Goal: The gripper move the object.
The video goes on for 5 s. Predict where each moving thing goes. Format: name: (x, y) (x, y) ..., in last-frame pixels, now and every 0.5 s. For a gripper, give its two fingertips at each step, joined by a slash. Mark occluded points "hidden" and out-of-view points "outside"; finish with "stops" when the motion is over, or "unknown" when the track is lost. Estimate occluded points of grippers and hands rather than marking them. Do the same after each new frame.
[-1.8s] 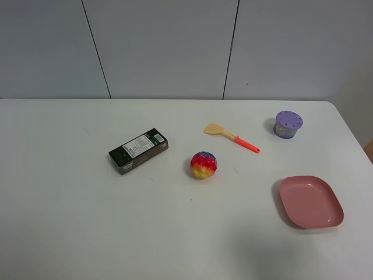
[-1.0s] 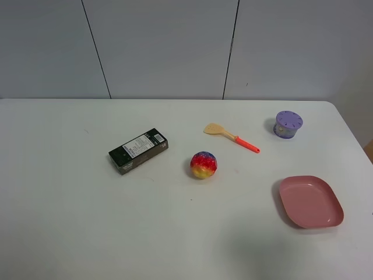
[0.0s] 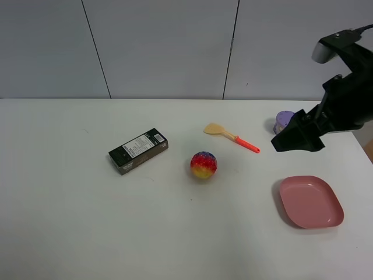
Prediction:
rainbow-colored ball: (203, 165) (203, 165) (203, 165) (203, 165) (203, 165) (204, 165) (205, 165) (219, 162) (252, 164) (309, 196) (325, 192)
black robot gripper: (277, 149)/(272, 141) (235, 167)/(232, 154) (207, 178)/(204, 163) (201, 181)/(196, 165) (195, 184)/(187, 166) (197, 181)/(190, 163) (200, 179)/(196, 161) (216, 178)/(212, 158) (252, 182)/(248, 159) (309, 216)/(306, 192) (324, 211)/(321, 187)

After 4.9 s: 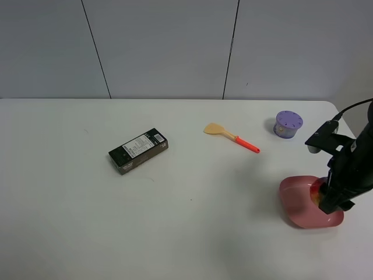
rainbow-colored ball: (326, 193) (324, 189) (323, 187) (318, 189) (310, 187) (317, 198) (328, 207) (332, 209) stops
black robot gripper: (324, 212)/(322, 188) (322, 208)/(320, 186) (321, 207)/(319, 184) (319, 206)/(318, 182) (319, 202)/(318, 180) (330, 173)/(326, 161) outside outside outside outside outside

